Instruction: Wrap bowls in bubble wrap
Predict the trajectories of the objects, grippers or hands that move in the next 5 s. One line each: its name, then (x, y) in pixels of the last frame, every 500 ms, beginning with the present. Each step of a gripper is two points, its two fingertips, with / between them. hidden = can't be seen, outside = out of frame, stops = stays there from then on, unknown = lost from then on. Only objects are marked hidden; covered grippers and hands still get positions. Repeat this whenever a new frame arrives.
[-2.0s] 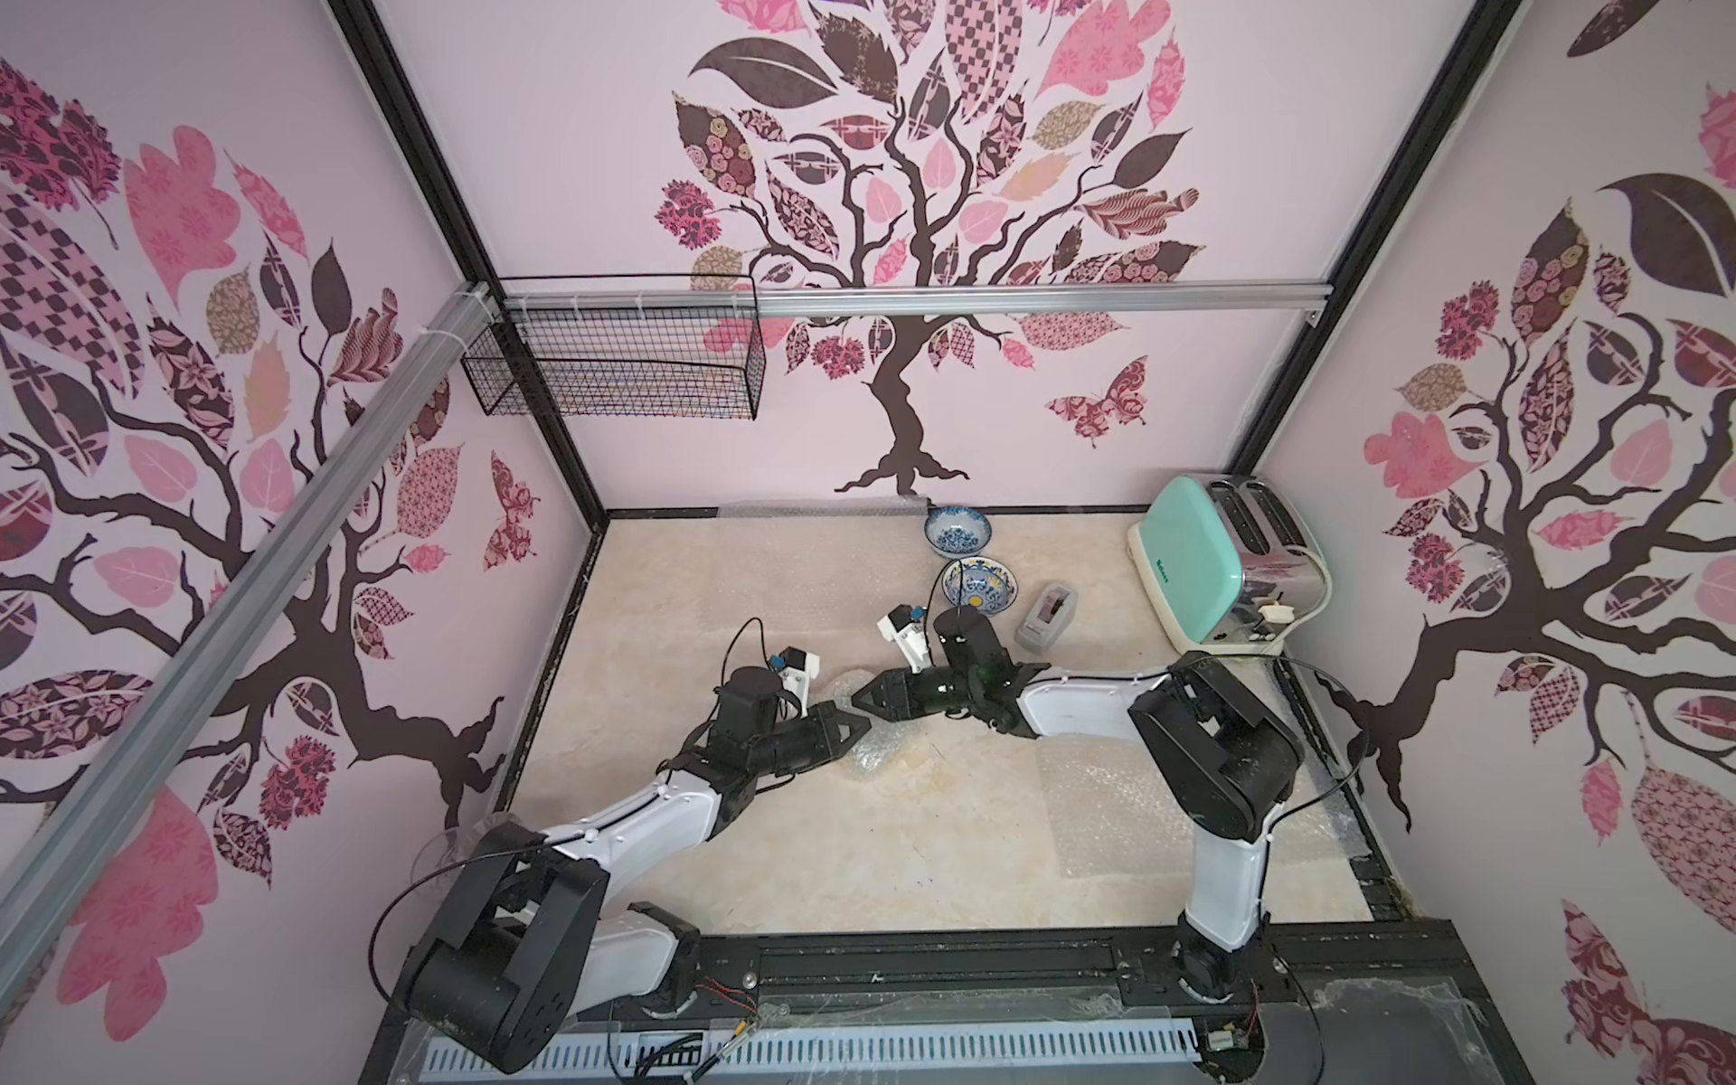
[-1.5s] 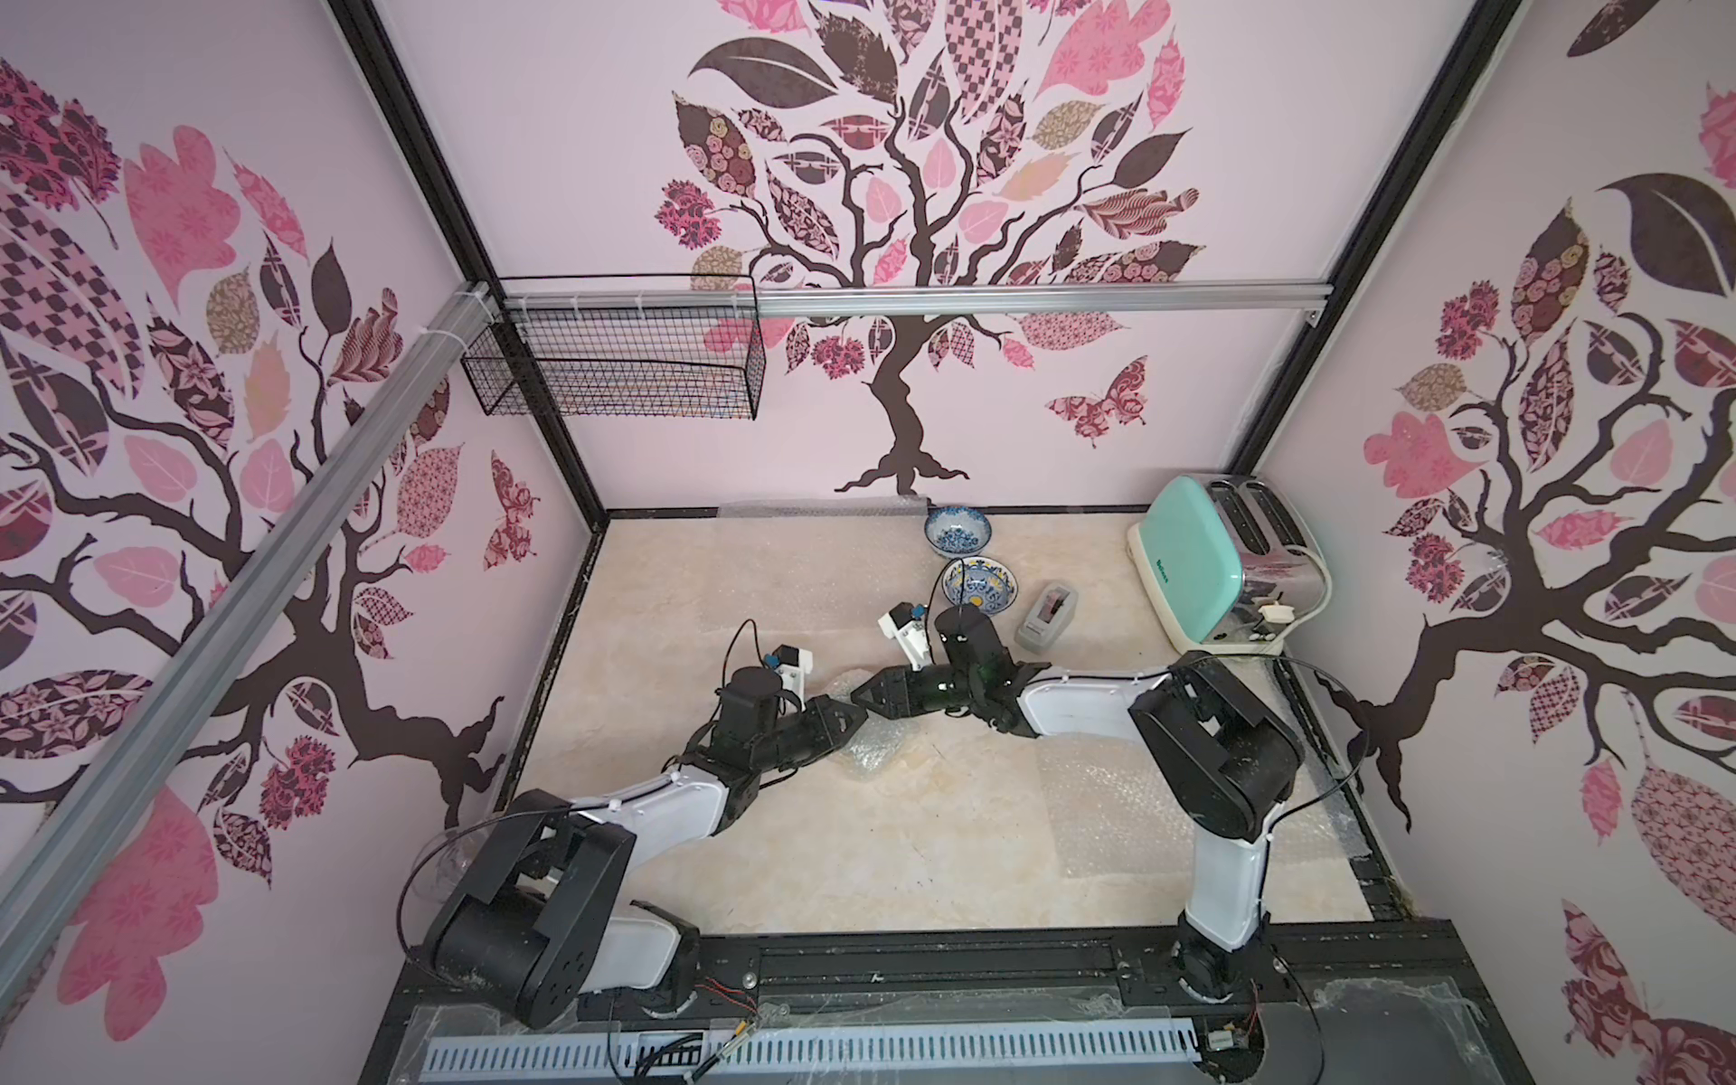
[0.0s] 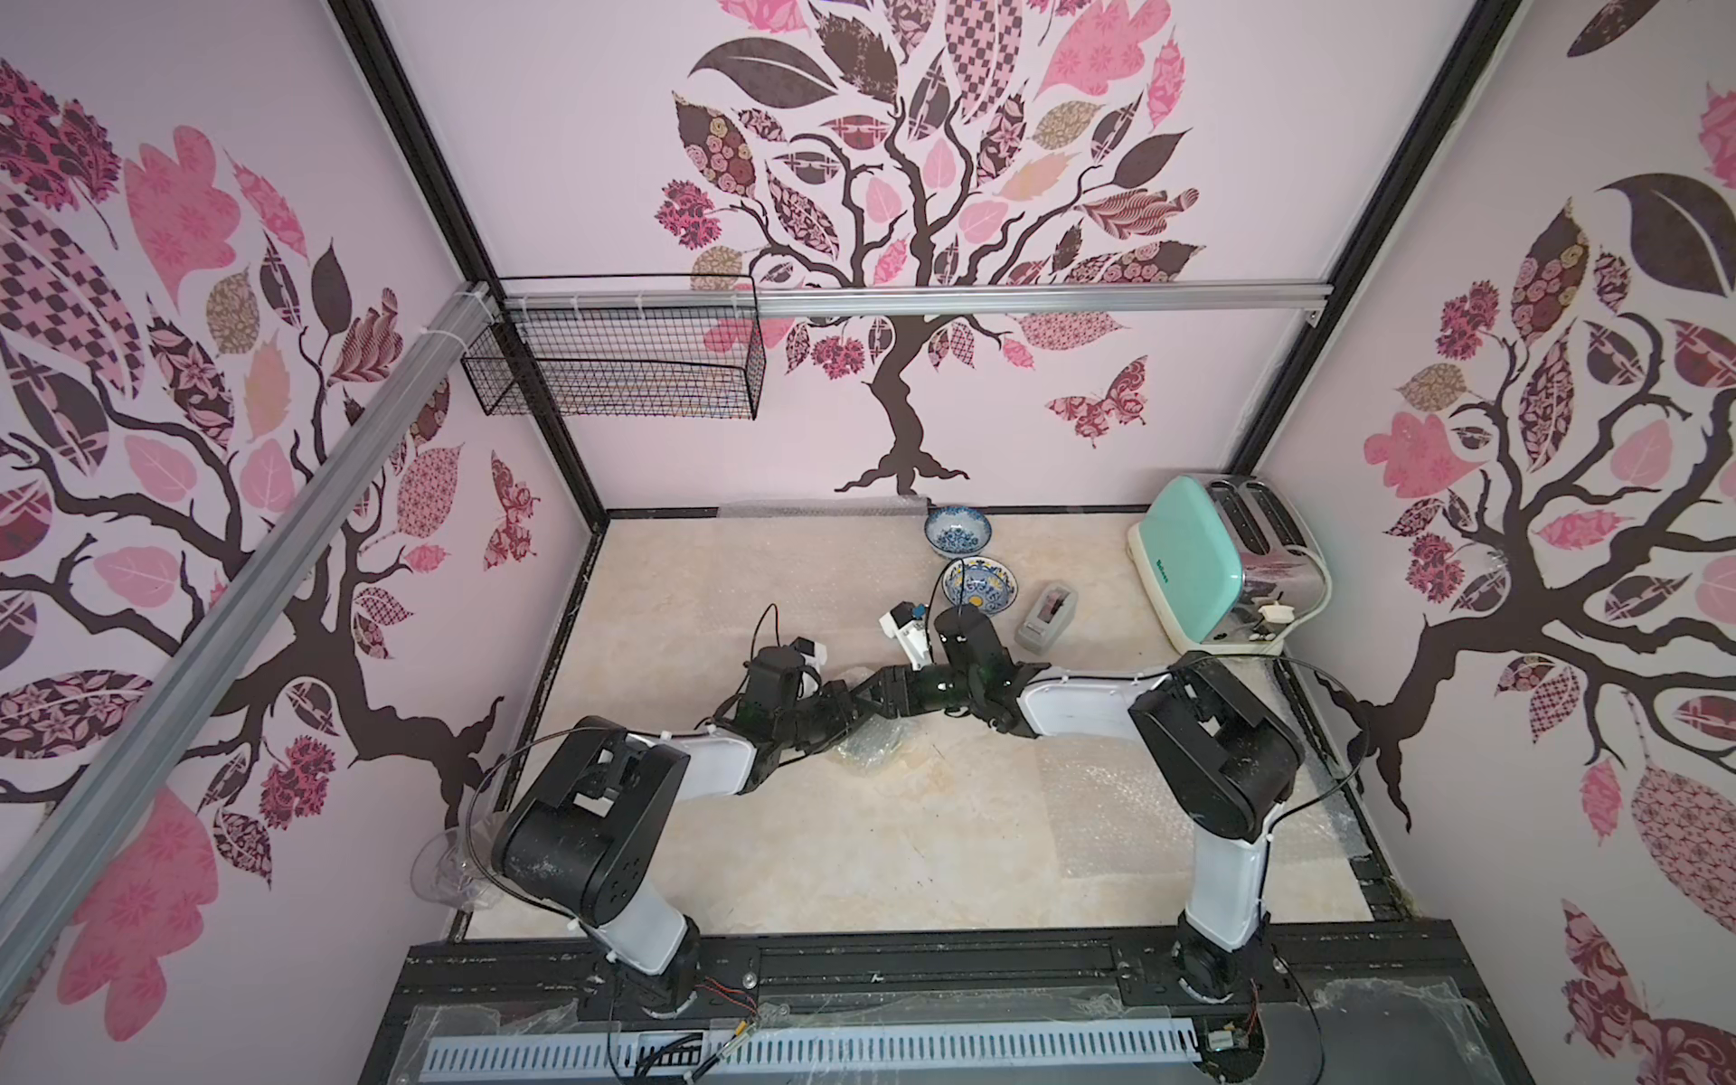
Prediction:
robot's right gripper: (851, 693)/(867, 688) (853, 690)/(872, 683) (859, 686)/(880, 679) (860, 685)/(883, 676) (863, 678)/(888, 666) (871, 659)/(877, 655) (868, 686)/(868, 686) (869, 678)/(870, 677) stops

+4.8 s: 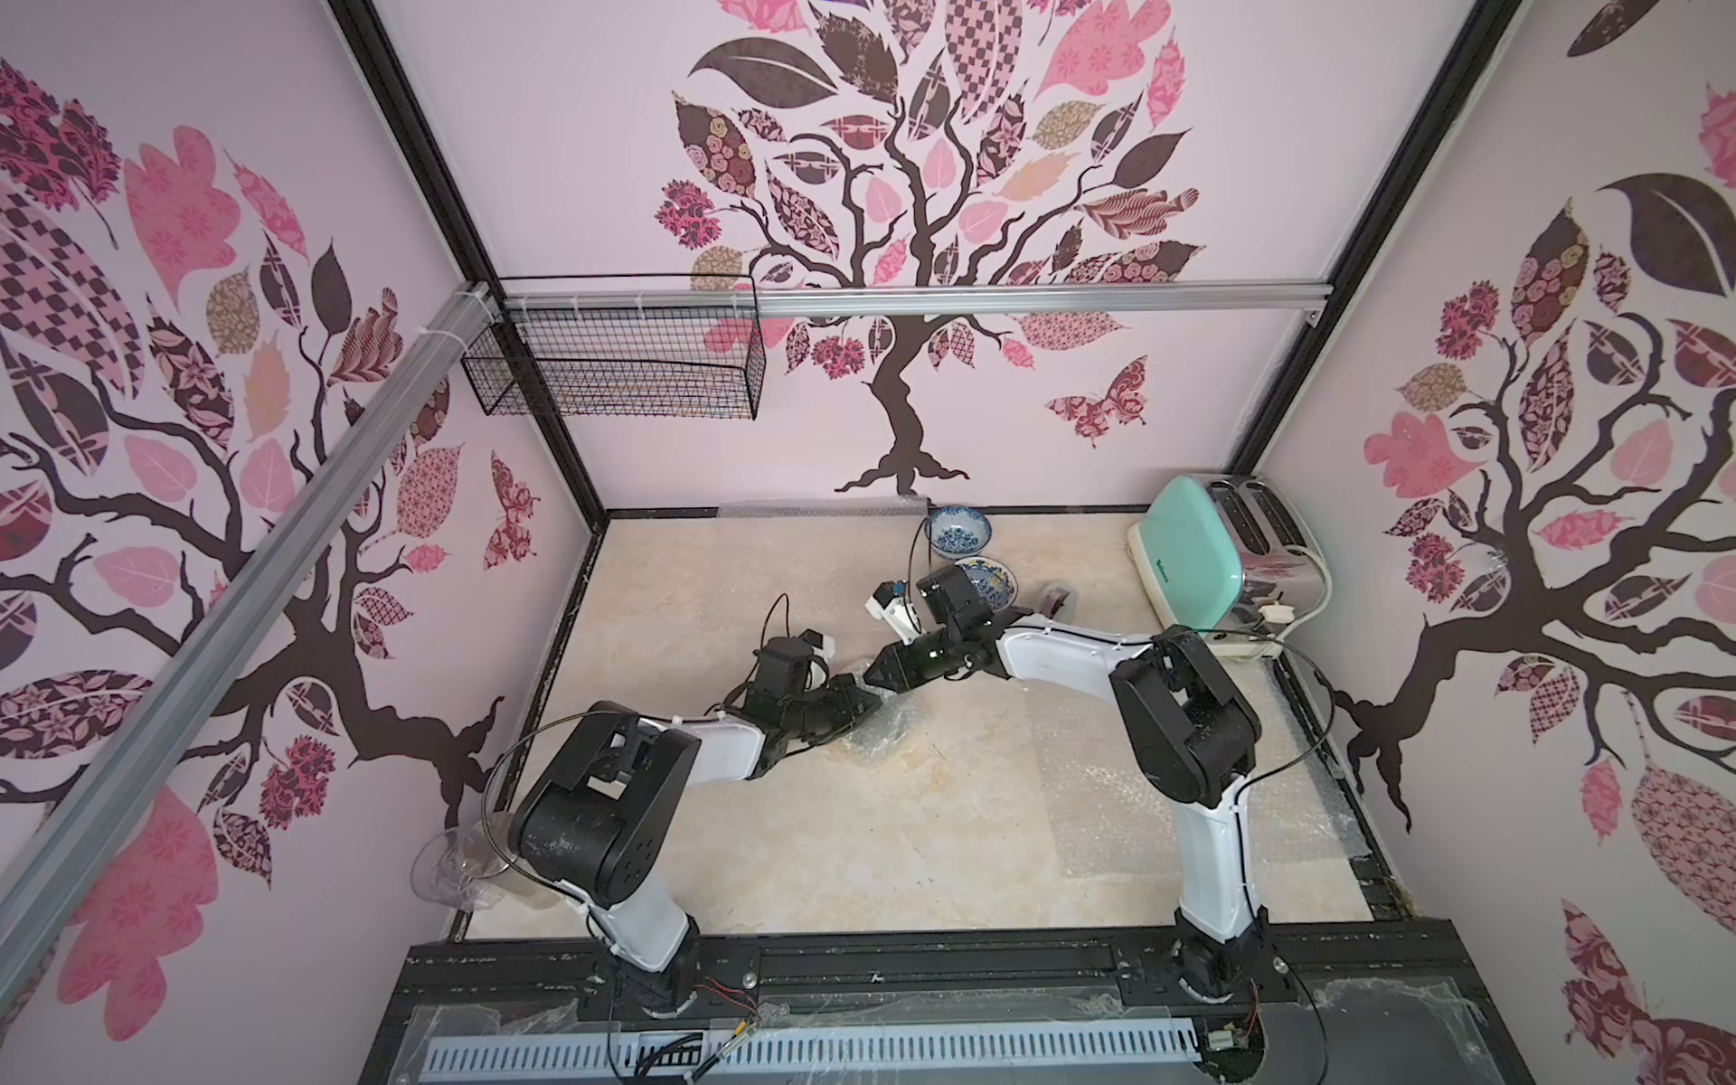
robot's left gripper: (878, 704)/(878, 704) (878, 706)/(878, 705) (877, 706)/(878, 705) (830, 687)/(860, 673) (809, 761)/(845, 738) (793, 715)/(833, 697) (798, 592)/(840, 602) (827, 644)/(858, 662) (843, 652)/(871, 674) (850, 672)/(874, 691) (866, 688)/(871, 692)
robot's right gripper: (865, 673)/(868, 672) (873, 665)/(877, 663) (876, 683)/(879, 682) (892, 646)/(906, 640) (905, 677)/(919, 672) (904, 675)/(919, 670) (927, 684)/(942, 679) (946, 722)/(961, 718) stops

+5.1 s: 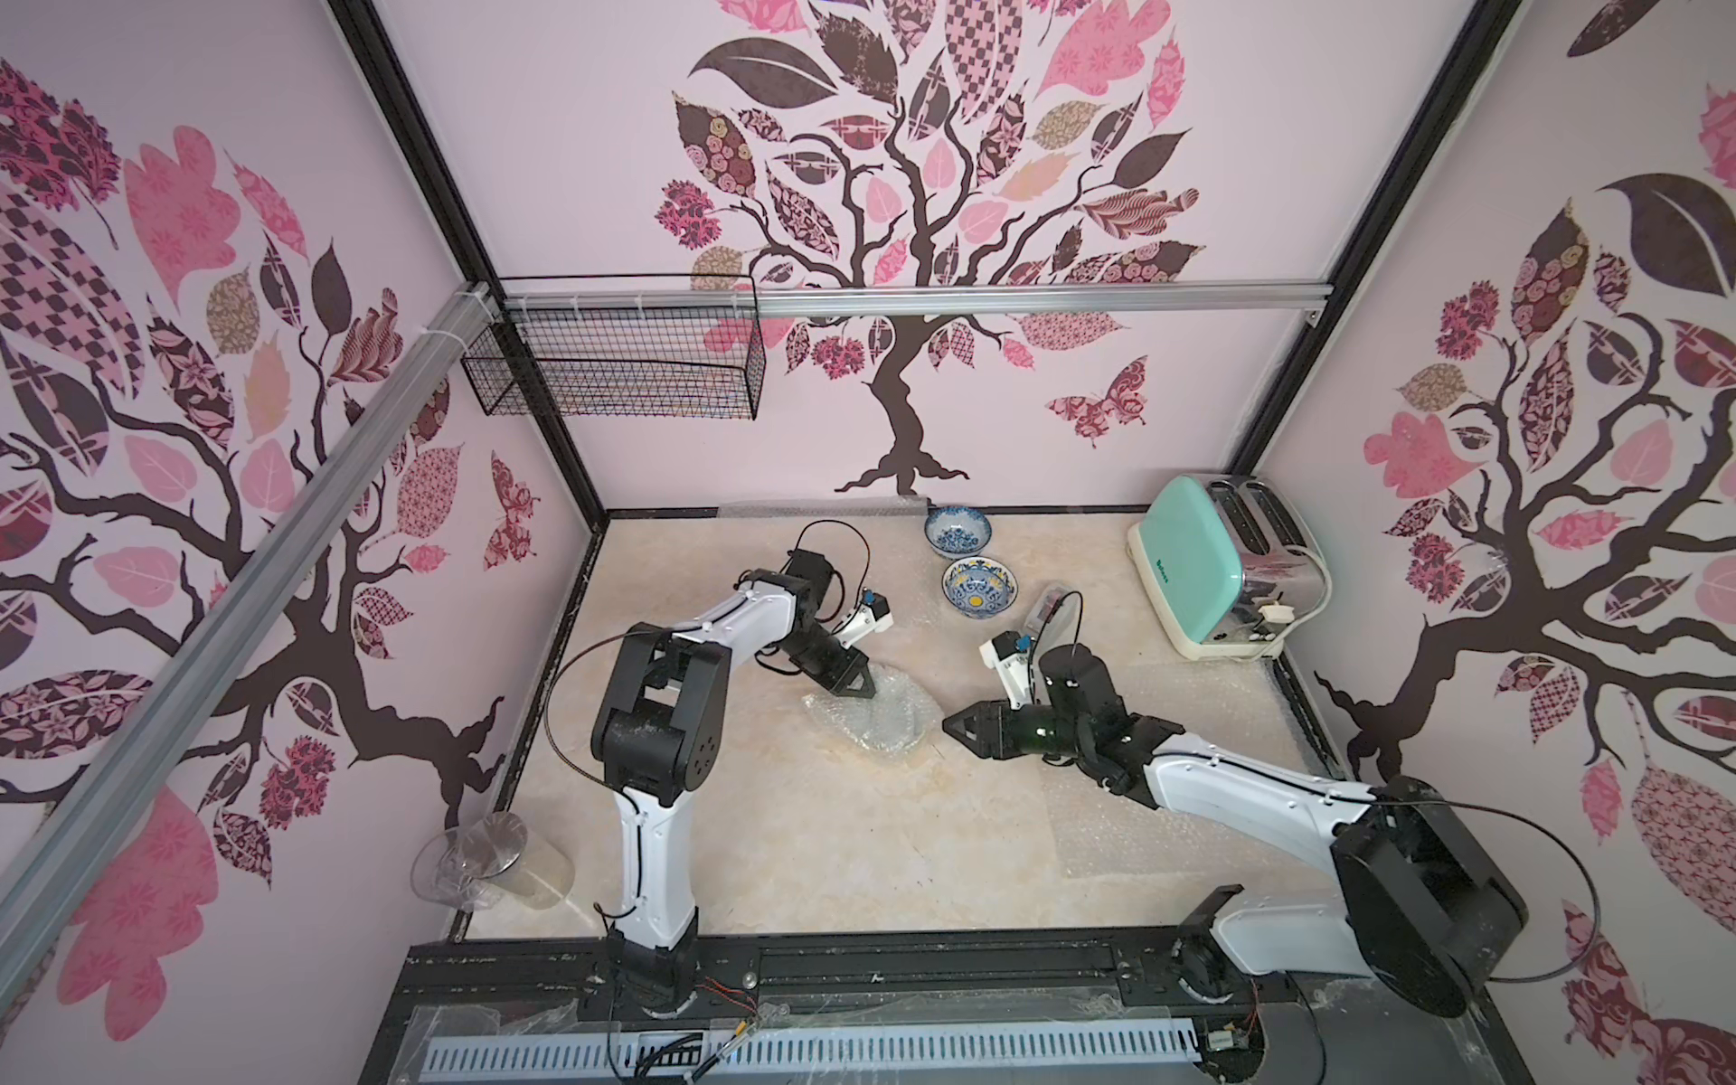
bubble-wrapped bowl: (876, 711) (737, 656) (650, 635) (646, 644) stops
bubble wrap sheet: (1175, 770) (1175, 770) (1175, 770) (1175, 770) (1175, 770) (1175, 770) (1175, 770) (1139, 765) (1018, 767) (965, 764) (944, 762)
robot's left gripper: (865, 689)/(869, 691) (776, 623)/(781, 623) (617, 652)/(622, 647) (617, 666)/(622, 661) (591, 682)/(609, 659) (553, 639)/(577, 611) (706, 654)/(735, 640) stops
robot's right gripper: (944, 723)/(960, 719) (945, 728)/(960, 723) (945, 730)/(960, 725) (944, 731)/(960, 727) (945, 732)/(960, 728) (948, 731)/(966, 726) (1010, 728)/(1049, 728) (1022, 738)/(1035, 738) (871, 743)/(882, 743) (804, 729)/(829, 729) (981, 565)/(1008, 570)

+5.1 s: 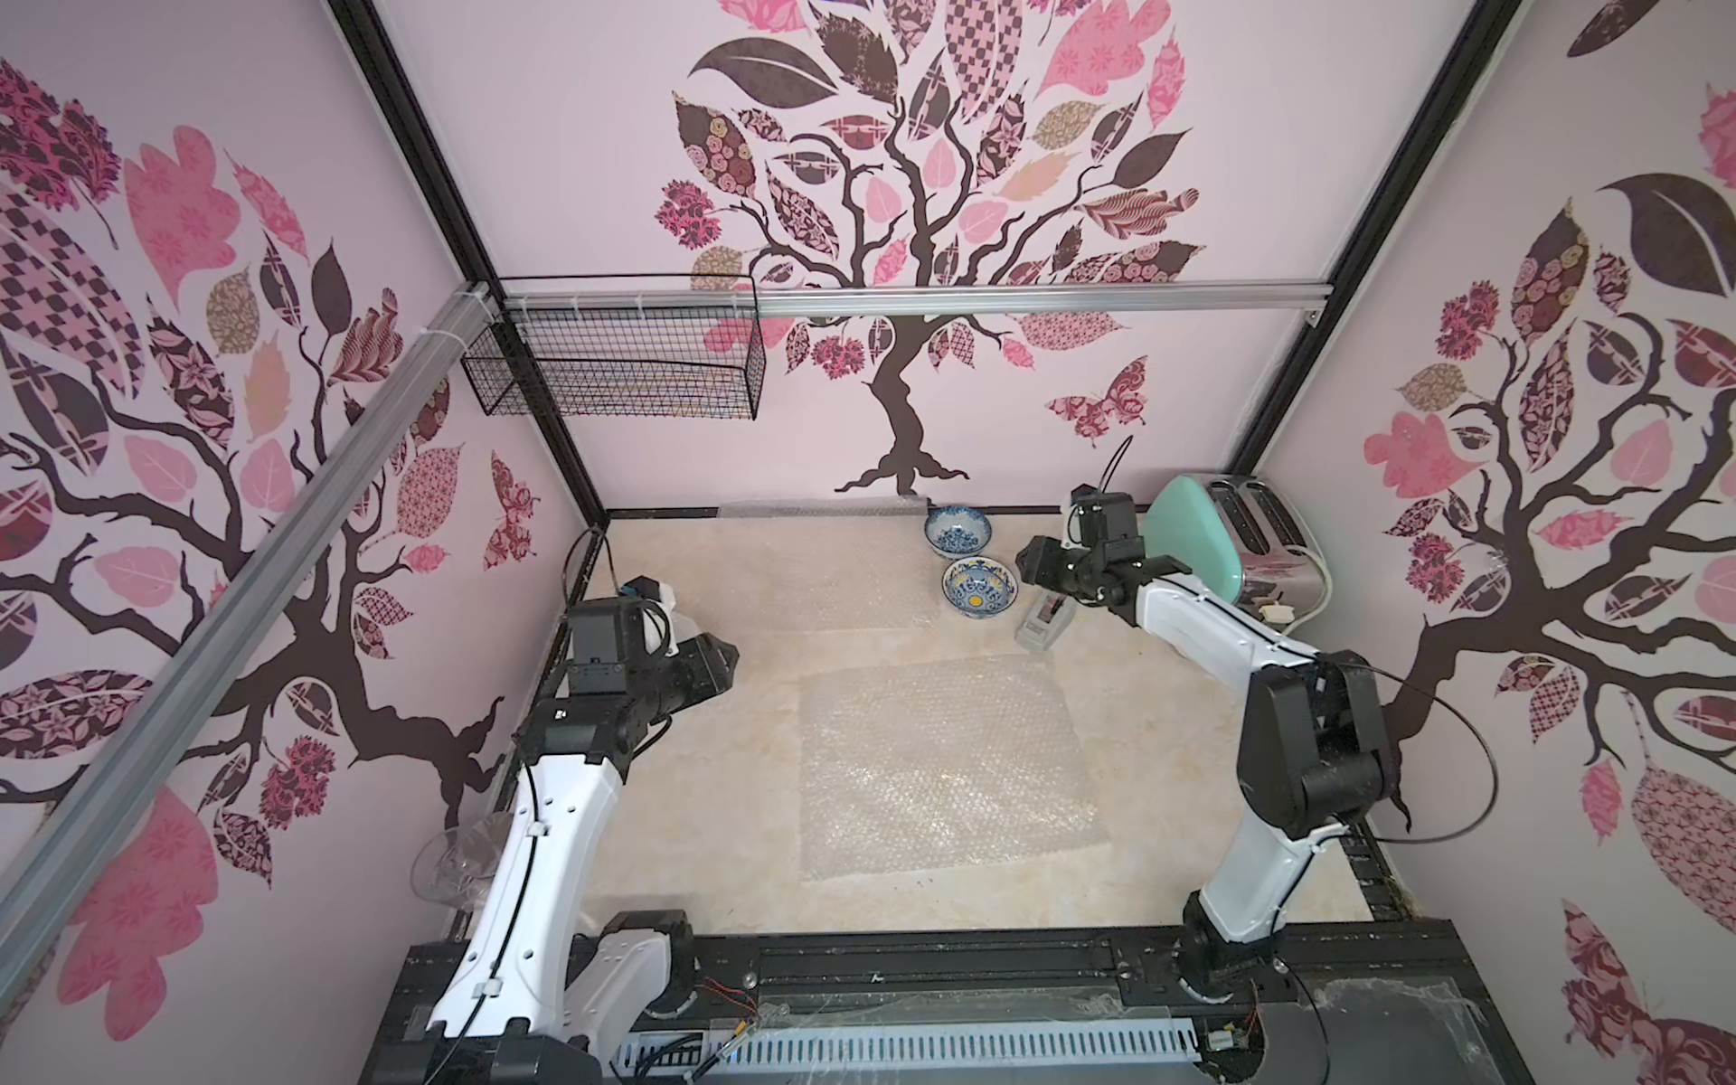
blue and yellow patterned bowl: (979, 586) (979, 586) (979, 586) (968, 602) (930, 694) (936, 727) (938, 745) stops
robot's left gripper: (705, 665)/(737, 653) (706, 667)/(737, 655) (706, 667)/(737, 655) (707, 668)/(738, 655) (715, 692)/(744, 675) (727, 714)/(753, 694) (757, 727)/(783, 708) (777, 727)/(801, 709) (824, 703)/(829, 700) (869, 683)/(871, 683) (920, 731)/(922, 732)
robot's right gripper: (1014, 556)/(1042, 563) (991, 563)/(1020, 564) (994, 585)/(1009, 585) (994, 595)/(997, 596) (960, 682)/(963, 682) (960, 717)/(962, 717) (962, 735)/(964, 735) (951, 720)/(975, 718) (959, 710)/(985, 706) (965, 733)/(991, 729) (968, 732)/(995, 729)

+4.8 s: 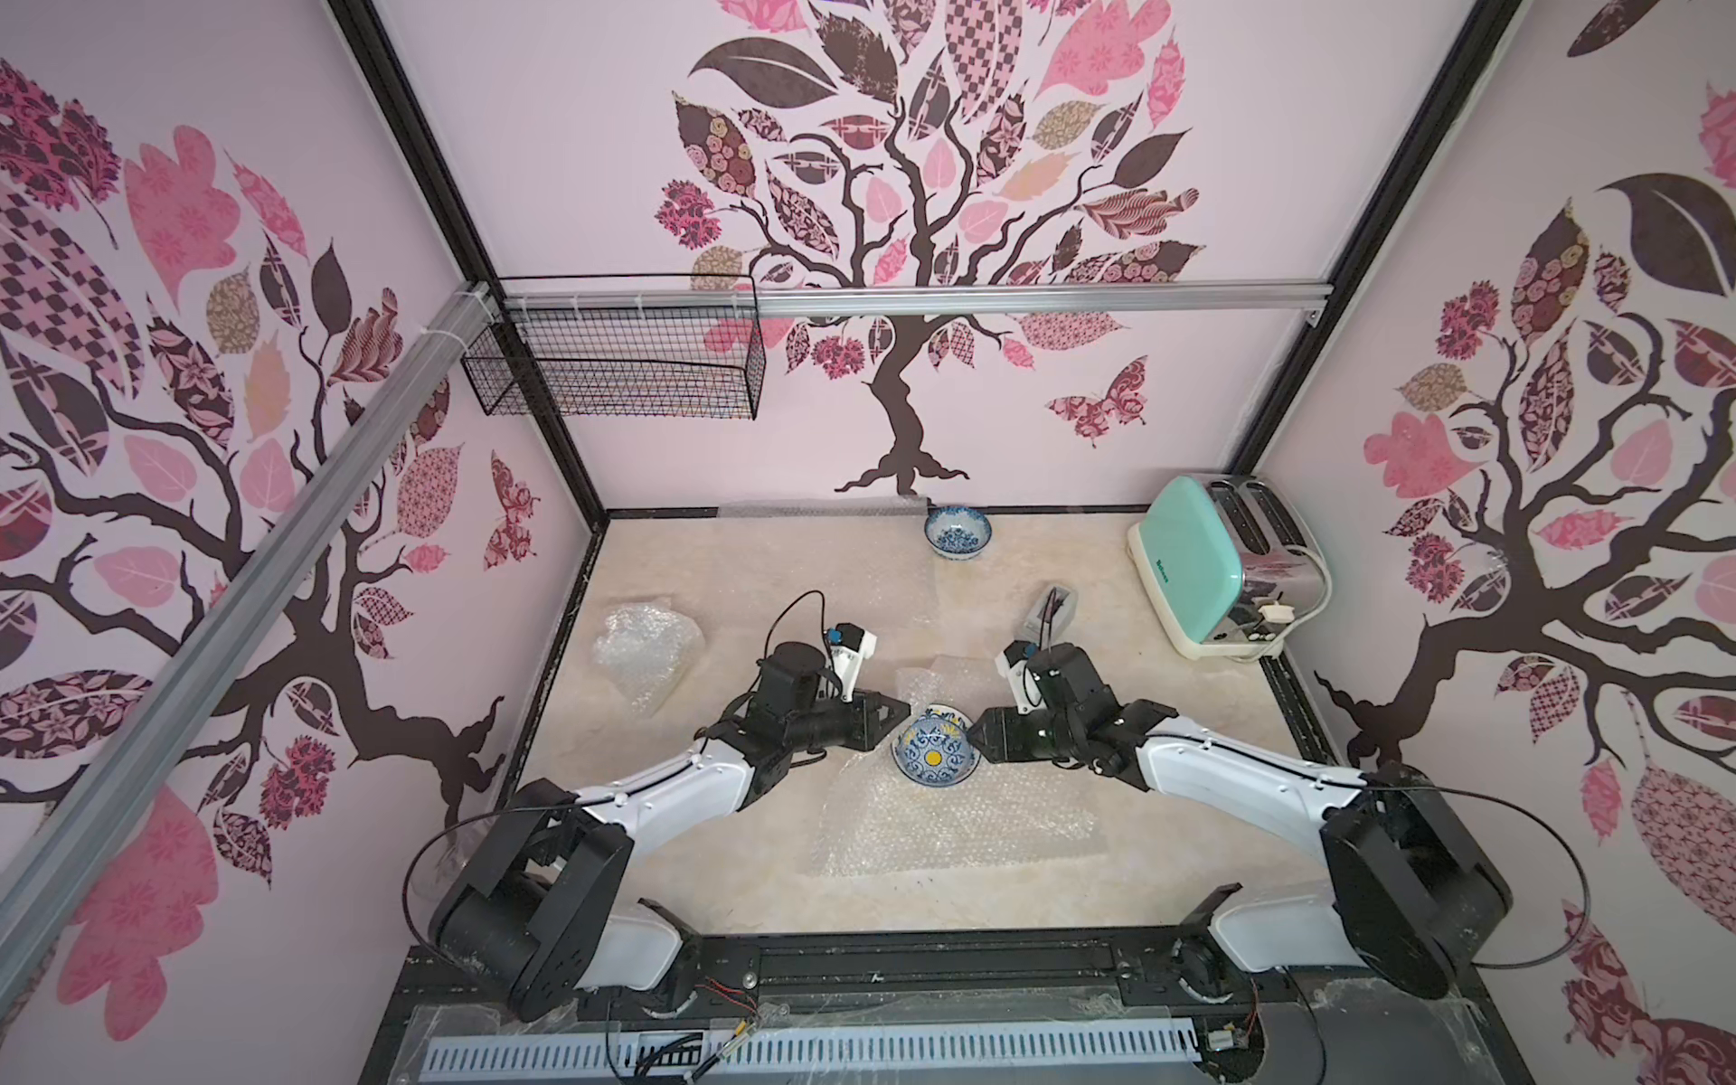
robot's left gripper: (906, 710)/(908, 710) (932, 757)/(933, 757) (932, 764)/(939, 767) (903, 727)/(930, 736) (889, 743)/(922, 749) (891, 749)/(926, 759) (886, 748)/(920, 758) (888, 745)/(922, 755) (890, 744)/(923, 754) (885, 746)/(920, 756) (860, 725)/(898, 724)
robot's right gripper: (966, 735)/(992, 732) (981, 708)/(1011, 707) (949, 715)/(981, 711) (953, 739)/(988, 733) (953, 741)/(988, 734) (966, 699)/(1014, 694) (1034, 673)/(1078, 686) (1036, 686)/(1043, 688) (947, 742)/(949, 742) (936, 777)/(938, 777) (932, 776)/(935, 774)

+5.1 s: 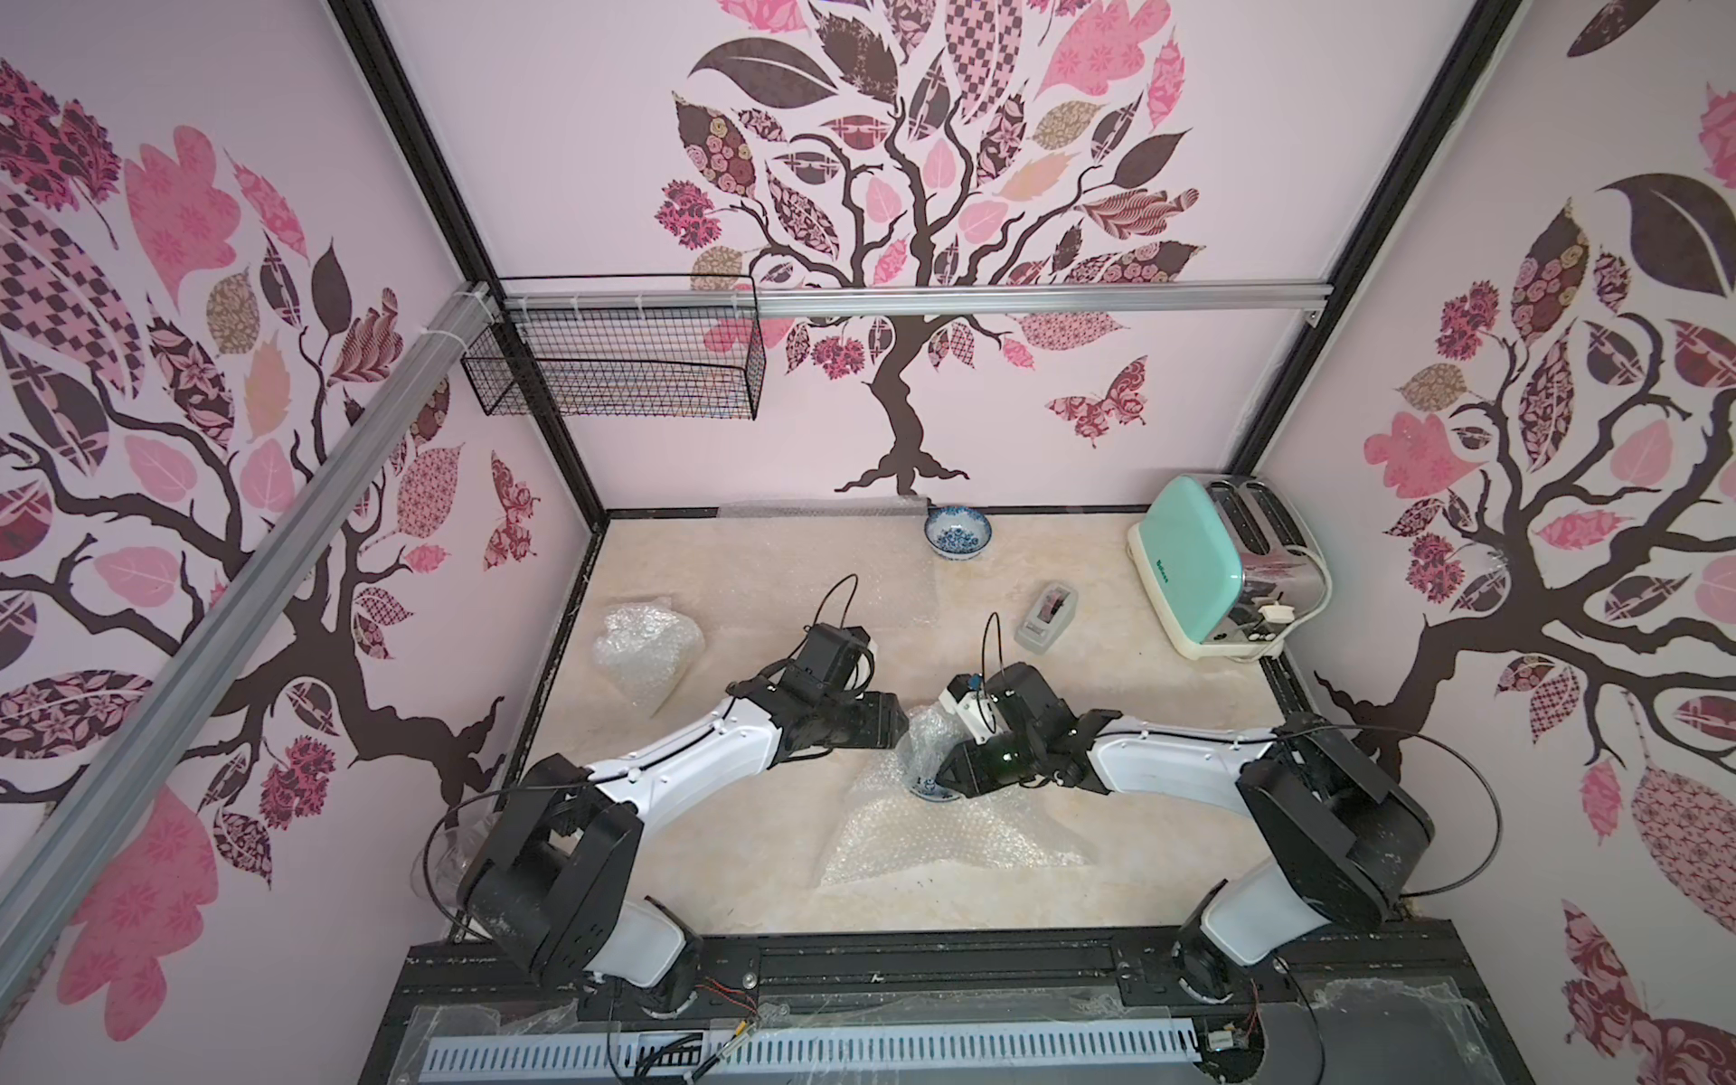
robot's left gripper: (868, 726)/(906, 726) (885, 733)/(922, 732) (896, 742)/(934, 744) stops
robot's right gripper: (932, 776)/(935, 775) (932, 775)/(935, 773) (931, 775)/(935, 773) (924, 770)/(937, 764) (939, 764)/(954, 753) (873, 898)/(893, 856) (824, 904)/(852, 854) (825, 873)/(839, 852) (857, 837)/(857, 836) (933, 745)/(933, 745) (937, 724)/(937, 724)

